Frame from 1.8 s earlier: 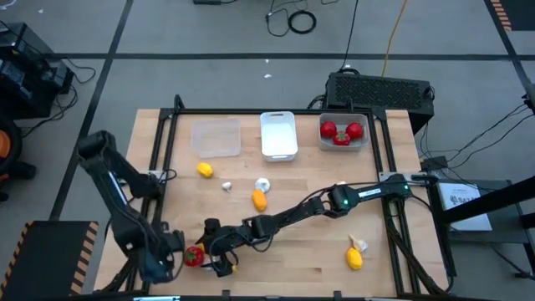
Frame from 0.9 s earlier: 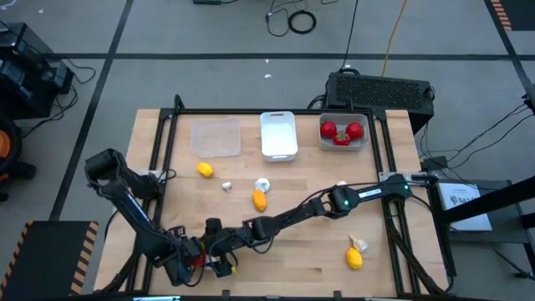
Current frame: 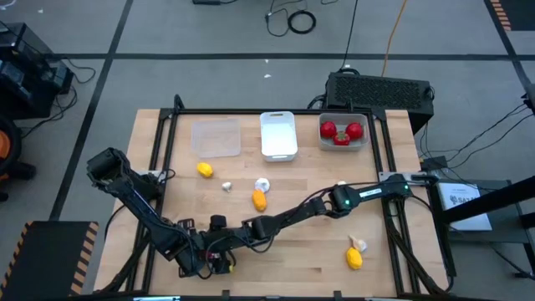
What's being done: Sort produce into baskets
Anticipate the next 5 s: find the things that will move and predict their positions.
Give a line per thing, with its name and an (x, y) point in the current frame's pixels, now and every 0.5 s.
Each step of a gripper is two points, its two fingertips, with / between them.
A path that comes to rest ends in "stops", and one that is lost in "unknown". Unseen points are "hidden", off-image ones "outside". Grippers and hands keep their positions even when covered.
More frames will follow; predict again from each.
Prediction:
red tomato: (209, 255) (211, 254) (211, 253) (211, 252) (210, 250) (209, 248) (210, 240) (213, 227) (237, 197) (287, 150) (316, 130)
robot's left gripper: (196, 242)/(197, 257) (195, 239)/(196, 253) (197, 237)/(198, 252) (199, 236)/(200, 250) (188, 230)/(189, 244) (168, 216)/(171, 230) (176, 213)/(179, 227) (188, 214)/(191, 228) (196, 206)/(199, 220) (212, 204)/(216, 218) (221, 190)/(226, 204)
robot's right gripper: (203, 258)/(202, 237) (206, 257)/(206, 236) (207, 255)/(207, 234) (210, 255)/(210, 234) (210, 251)/(210, 233) (210, 251)/(210, 233) (209, 250)/(209, 233) (208, 241)/(208, 223) (240, 208)/(241, 191) (285, 152)/(290, 136) (330, 131)/(342, 121)

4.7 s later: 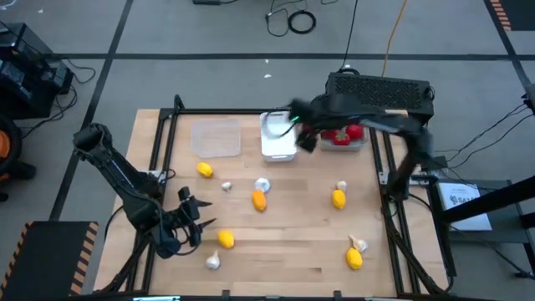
red tomato: (308, 131) (322, 130) (337, 128) (338, 127) (340, 125) (341, 125) (342, 125) hidden hidden hidden (349, 124)
robot's left gripper: (213, 204)/(217, 218) (227, 172)/(233, 187) (227, 153)/(235, 166) (213, 144)/(221, 155) (221, 140)/(226, 153) (224, 144)/(228, 157) (224, 145)/(228, 158) (224, 146)/(228, 159) (224, 146)/(228, 159) (227, 151)/(229, 165) (228, 157)/(228, 172)
robot's right gripper: (308, 133)/(316, 119) (338, 130)/(351, 121) (338, 125)/(351, 119) (336, 129)/(351, 123) (334, 126)/(351, 121) (335, 126)/(352, 119) (339, 125)/(345, 123) (344, 127)/(344, 127) (332, 124)/(332, 124) (289, 155)/(289, 154) (266, 213)/(267, 203)

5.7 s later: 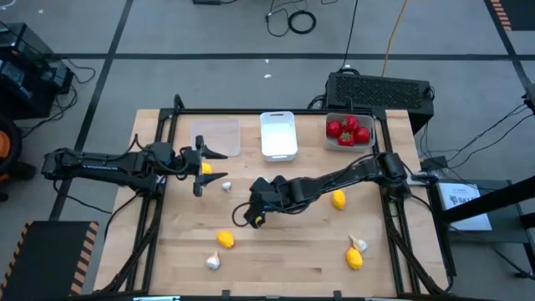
orange lemon: hidden hidden hidden hidden hidden hidden (258, 160) hidden hidden (283, 142) (285, 142)
robot's left gripper: (228, 158)/(228, 173) (228, 158)/(228, 173) (228, 158)/(228, 173) (228, 158)/(228, 173) (228, 158)/(228, 173) (228, 158)/(228, 173) (228, 155)/(228, 170) (217, 140)/(223, 153) stops
robot's right gripper: (251, 207)/(261, 195) (253, 202)/(264, 192) (253, 204)/(264, 194) (257, 208)/(267, 197) (257, 204)/(266, 196) (255, 203)/(263, 194) (257, 169)/(265, 160) (273, 143)/(281, 136) (276, 135)/(285, 128) (274, 136)/(286, 126) (285, 166)/(296, 155)

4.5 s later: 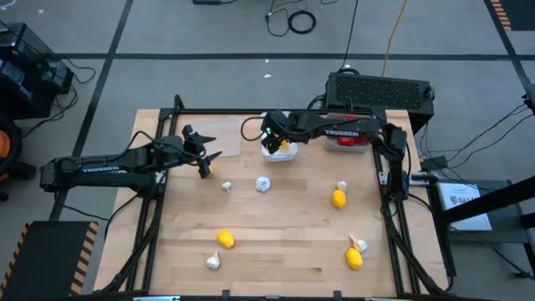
yellow lemon: (339, 199) (339, 199) (339, 199) (339, 199) (339, 199) hidden hidden hidden (307, 181) (286, 146) (276, 137)
robot's right gripper: (274, 136)/(286, 126) (285, 166)/(296, 155) (306, 202)/(317, 190) (332, 211)/(342, 199) (335, 201)/(349, 195) (331, 203)/(344, 197) (331, 202)/(344, 196) (331, 200)/(340, 196) (311, 195)/(318, 191) (278, 154)/(286, 148) (276, 137)/(286, 130)

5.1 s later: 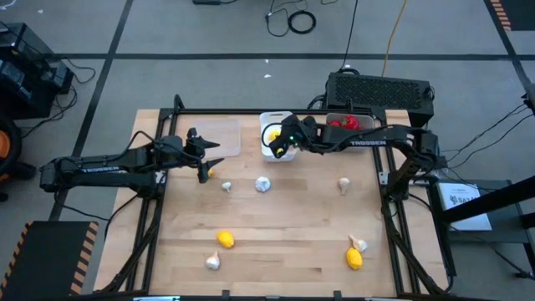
yellow lemon: (354, 258) (354, 258) (354, 258) (354, 258) (354, 258) (354, 259) (354, 260) (351, 264) (336, 263) (315, 234) (293, 186)
robot's right gripper: (276, 136)/(286, 129) (265, 161)/(274, 154) (284, 223)/(293, 216) (321, 273)/(334, 264) (348, 265)/(362, 258) (346, 266)/(359, 258) (347, 264)/(361, 257) (345, 265)/(358, 259) (340, 266)/(349, 262) (302, 240)/(309, 235) (284, 197)/(288, 191)

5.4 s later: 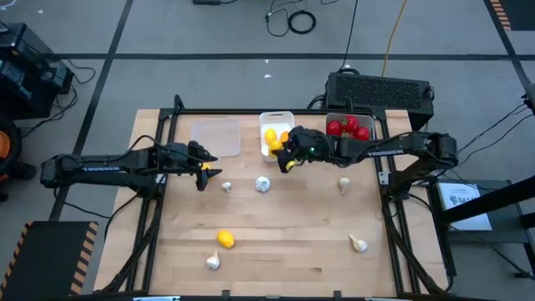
robot's right gripper: (273, 151)/(278, 146) (276, 139)/(284, 133) (260, 160)/(265, 150) (237, 202)/(243, 188) (220, 235)/(226, 220) (220, 241)/(226, 225) (217, 243)/(223, 227) (216, 245)/(221, 229) (217, 244)/(223, 228) (220, 247)/(226, 232) (222, 239)/(228, 225)

